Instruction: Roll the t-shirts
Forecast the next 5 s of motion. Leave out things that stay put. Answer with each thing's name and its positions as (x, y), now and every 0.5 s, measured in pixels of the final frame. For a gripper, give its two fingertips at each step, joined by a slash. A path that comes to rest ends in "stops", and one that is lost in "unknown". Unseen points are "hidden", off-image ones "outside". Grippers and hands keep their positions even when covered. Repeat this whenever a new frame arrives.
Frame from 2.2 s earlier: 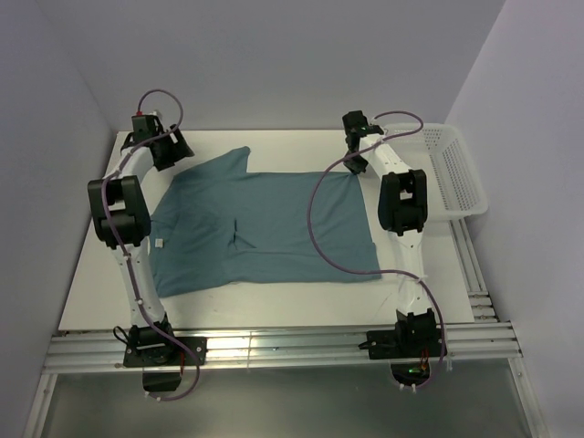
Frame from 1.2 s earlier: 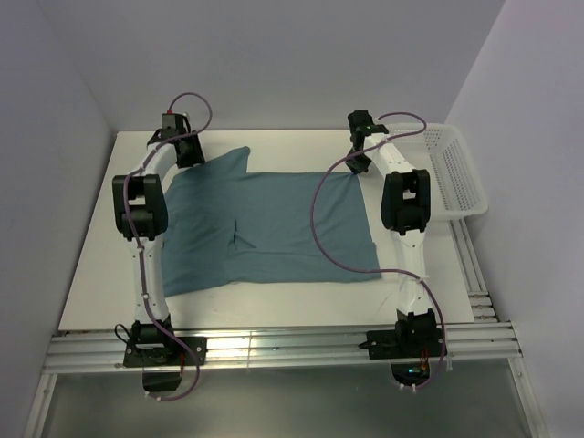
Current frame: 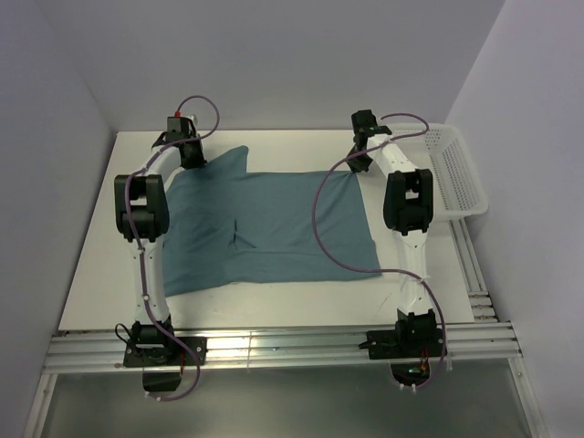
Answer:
teal t-shirt: (257, 226) (257, 225) (257, 225) (257, 226) (257, 229) (256, 231) (256, 234) (255, 238) (255, 242) stops
robot's left gripper: (205, 165)/(205, 165) (199, 155)/(199, 155) (197, 163)/(197, 163) (192, 160)/(192, 160) (190, 167)/(190, 167) (187, 170)/(187, 170) (184, 178)/(184, 178) (181, 182)/(181, 182) (183, 196)/(183, 196) (186, 211)/(186, 211) (191, 218)/(191, 218)
robot's right gripper: (355, 171)/(355, 171) (354, 169)/(354, 169) (357, 166)/(357, 166) (359, 170)/(359, 170) (363, 177)/(363, 177) (364, 176)/(364, 176) (364, 187)/(364, 187) (366, 190)/(366, 190) (367, 200)/(367, 200) (365, 211)/(365, 211) (365, 217)/(365, 217)

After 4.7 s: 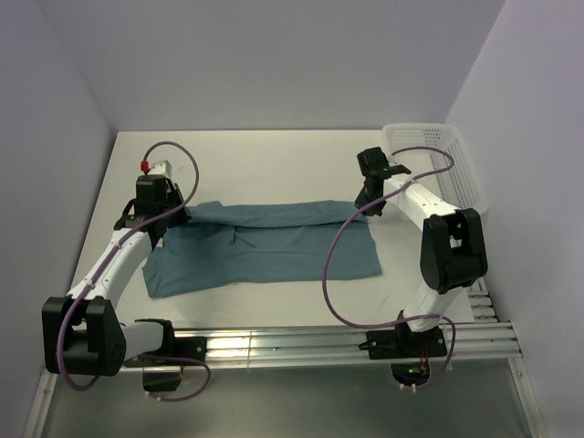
robot's left gripper: (188, 212)/(188, 212) (192, 223)/(192, 223) (180, 223)/(180, 223) (177, 232)/(199, 224) (153, 218)/(172, 204) (153, 221)/(168, 206) (156, 214)/(167, 203) (160, 208)/(160, 208) (155, 209)/(155, 209) (155, 207)/(155, 207) (154, 204)/(154, 204)
robot's right gripper: (365, 213)/(365, 213) (366, 221)/(366, 221) (358, 219)/(368, 224) (332, 200)/(337, 203) (312, 206)/(315, 207) (333, 201)/(334, 202) (336, 195)/(344, 200) (344, 198)/(344, 198) (347, 192)/(353, 196) (300, 184)/(304, 187) (251, 197)/(252, 197)

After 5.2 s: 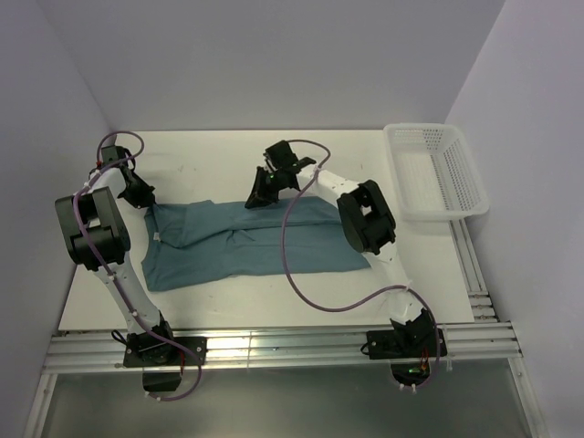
robot's right gripper: (245, 207)/(246, 208) (237, 229)/(237, 229) (239, 240)/(243, 242) (216, 203)/(225, 207) (214, 207)/(223, 211) (216, 203)/(223, 207) (217, 210)/(223, 213) (218, 214)/(221, 216) (218, 215)/(218, 215) (217, 236)/(217, 236) (223, 252)/(230, 252)

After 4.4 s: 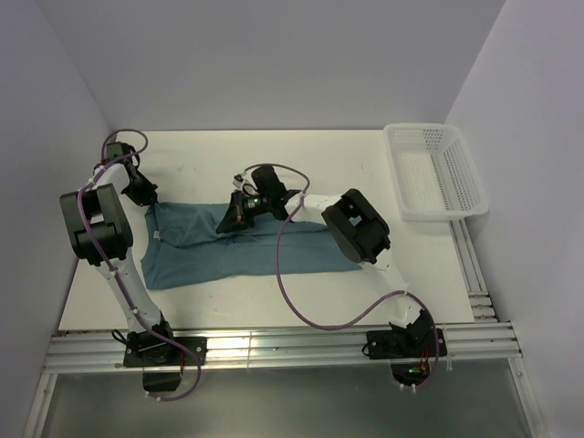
robot's left gripper: (156, 202)/(156, 202) (156, 202)/(156, 202) (156, 202)/(156, 202) (147, 206)/(160, 194) (160, 194)/(172, 182) (191, 205)/(195, 200) (193, 208)/(196, 203) (194, 206)/(197, 202) (193, 206)/(196, 202) (181, 202)/(191, 192) (184, 237)/(195, 225)
robot's right gripper: (217, 233)/(217, 233) (222, 249)/(226, 249) (221, 244)/(230, 244) (201, 219)/(212, 219) (206, 223)/(214, 223) (207, 221)/(209, 221) (208, 229)/(208, 229) (205, 257)/(205, 257) (211, 275)/(219, 272) (219, 234)/(225, 234) (229, 275)/(234, 274)

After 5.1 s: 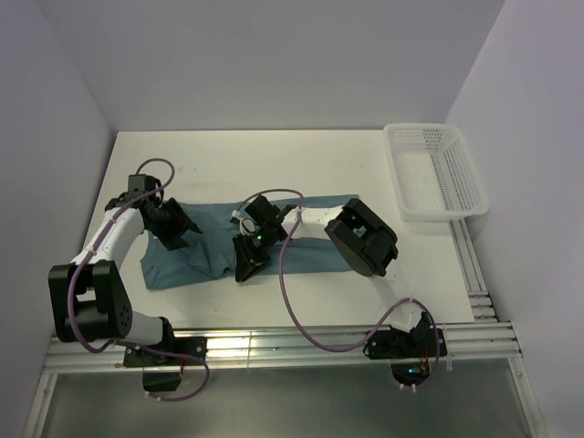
robot's left gripper: (189, 244)/(201, 232) (187, 252)/(198, 240) (187, 264)/(195, 253) (186, 264)/(192, 255) (189, 264)/(192, 259) (189, 261)/(189, 261) (182, 262)/(182, 262) (183, 283)/(183, 283) (168, 307)/(182, 277) (160, 286)/(174, 257) (166, 290)/(177, 269)
robot's right gripper: (237, 280)/(241, 279) (229, 259)/(233, 259) (224, 260)/(227, 261) (227, 265)/(230, 265) (227, 265)/(230, 265) (227, 265)/(230, 265) (228, 264)/(231, 264) (228, 263)/(231, 263) (227, 263)/(231, 264) (247, 218)/(262, 220) (317, 236)/(330, 237)

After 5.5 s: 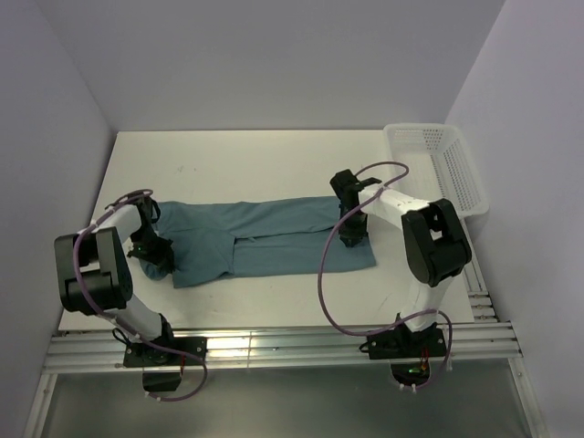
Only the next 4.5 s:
teal t-shirt: (253, 239) (244, 246) (244, 242) (247, 240) (246, 240) (247, 240) (248, 239) (260, 231) (270, 223) (271, 222)
robot's left gripper: (171, 270)/(171, 270) (163, 239)/(163, 239) (200, 172)/(200, 172) (148, 170)/(165, 150) (168, 189)/(187, 168) (178, 201)/(196, 180) (188, 195)/(203, 176) (199, 180)/(213, 163) (216, 173)/(231, 156) (203, 165)/(223, 148)
robot's right gripper: (348, 244)/(351, 245) (326, 270)/(326, 270) (231, 303)/(240, 295) (245, 218)/(261, 215) (263, 192)/(276, 194) (257, 177)/(267, 181) (259, 174)/(259, 174) (280, 171)/(280, 171) (302, 158)/(307, 163) (305, 164)/(320, 172)

